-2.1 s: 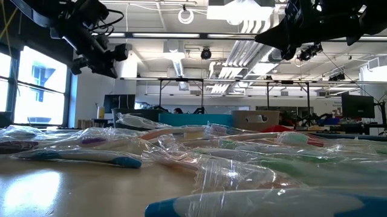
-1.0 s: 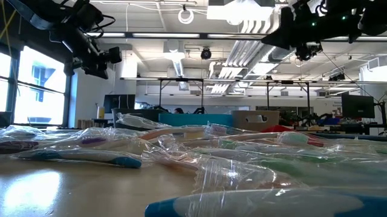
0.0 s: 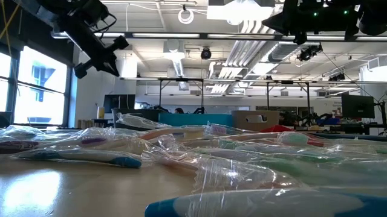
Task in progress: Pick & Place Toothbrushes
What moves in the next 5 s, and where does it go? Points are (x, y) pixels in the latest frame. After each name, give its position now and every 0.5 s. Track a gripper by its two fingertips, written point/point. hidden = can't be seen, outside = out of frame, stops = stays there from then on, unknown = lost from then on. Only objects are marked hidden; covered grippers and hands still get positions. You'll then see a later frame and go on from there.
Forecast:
robot's left gripper: (119, 76)/(119, 76) (119, 92)/(119, 92) (105, 103)/(105, 103) (102, 116)/(109, 115) (99, 127)/(108, 126) (95, 127)/(104, 126) (95, 127)/(104, 126) (96, 133)/(105, 132) stops
robot's right gripper: (263, 23)/(263, 23) (263, 23)/(263, 23) (262, 23)/(262, 23) (261, 26)/(261, 26) (261, 29)/(261, 29) stops

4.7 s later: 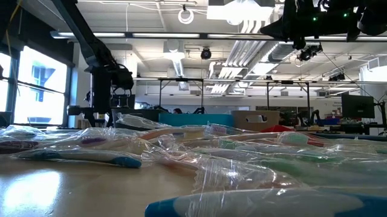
wrapped pink and white toothbrush: hidden hidden hidden hidden (108, 121) (119, 102) (134, 81) (151, 64) (168, 47) (188, 32) (197, 22)
robot's left gripper: (95, 134)/(104, 134) (96, 135)/(102, 134) (98, 135)/(100, 135) (99, 135)/(101, 135) (106, 131)/(108, 131) (128, 106)/(130, 106) (141, 89)/(143, 88) (158, 70)/(159, 69) (173, 44)/(173, 43) (192, 27)/(192, 26) (201, 16)/(201, 15)
robot's right gripper: (261, 31)/(261, 31) (261, 31)/(261, 31) (261, 31)/(261, 31) (260, 34)/(260, 34) (260, 33)/(260, 33) (260, 33)/(260, 33) (263, 35)/(263, 35) (264, 36)/(264, 37) (266, 27)/(266, 27) (254, 23)/(254, 23) (241, 29)/(241, 29)

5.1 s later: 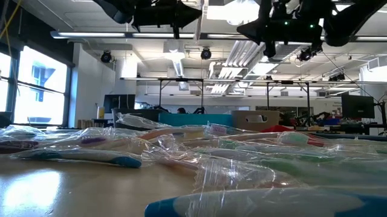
wrapped pink and white toothbrush: (199, 20) (198, 20) (200, 21) (205, 20) (206, 21) (204, 23) (204, 24) (205, 24) (206, 25) (207, 25) (212, 36)
robot's left gripper: (202, 15)/(202, 14) (202, 13)/(202, 11) (204, 16)/(204, 15) (210, 10)/(210, 9) (210, 16)/(210, 15) (208, 20)/(208, 18) (208, 20)/(208, 18) (208, 20)/(208, 19) (208, 24)/(208, 19) (205, 23)/(206, 15) (190, 29)/(191, 20)
robot's right gripper: (236, 30)/(236, 30) (215, 22)/(217, 30) (203, 14)/(205, 24) (201, 12)/(202, 21) (200, 12)/(202, 21) (202, 17)/(203, 23) (202, 20)/(203, 22) (202, 21)/(202, 22) (202, 22)/(202, 22) (206, 23)/(206, 23) (213, 33)/(213, 34)

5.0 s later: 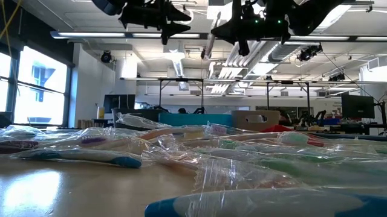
wrapped pink and white toothbrush: (212, 36) (227, 47) (238, 80) (245, 95) (252, 110) (256, 119) hidden hidden hidden hidden hidden
robot's left gripper: (190, 29)/(191, 20) (181, 40)/(184, 33) (179, 44)/(183, 37) (179, 46)/(182, 40) (179, 46)/(182, 40) (178, 48)/(182, 41) (178, 48)/(182, 41) (178, 48)/(182, 41) (178, 48)/(182, 41) (188, 50)/(191, 41) (181, 61)/(186, 53)
robot's right gripper: (213, 33)/(213, 34) (226, 49)/(226, 49) (236, 79)/(236, 79) (237, 102)/(237, 102) (241, 121)/(241, 122) (239, 120)/(243, 121) (236, 81)/(239, 83) (237, 56)/(239, 59) (237, 57)/(239, 60) (236, 56)/(238, 57) (236, 54)/(237, 55)

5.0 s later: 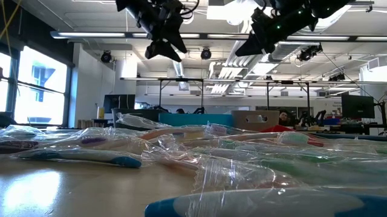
robot's left gripper: (181, 61)/(186, 53) (181, 58)/(187, 48) (178, 56)/(186, 45) (168, 57)/(179, 47) (156, 58)/(169, 49) (134, 68)/(136, 67) (115, 69)/(115, 69) (106, 79)/(106, 79) (112, 78)/(112, 78) (125, 74)/(125, 74) (128, 87)/(129, 86)

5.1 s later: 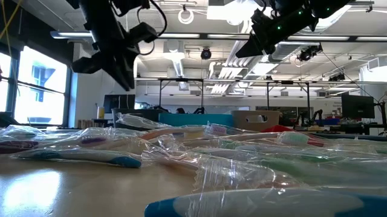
wrapped green and white toothbrush: (76, 136) (76, 136) (76, 136) (76, 136) (76, 136) (75, 136) (73, 136) (79, 132) (109, 109) (140, 86) (154, 80)
robot's left gripper: (128, 92)/(132, 90) (128, 116)/(138, 113) (123, 128)/(134, 126) (120, 129)/(131, 127) (120, 134)/(130, 133) (122, 144)/(133, 143) (121, 145)/(129, 144) (126, 139)/(128, 139) (157, 104)/(158, 104) (173, 85)/(174, 84) (186, 75)/(186, 74)

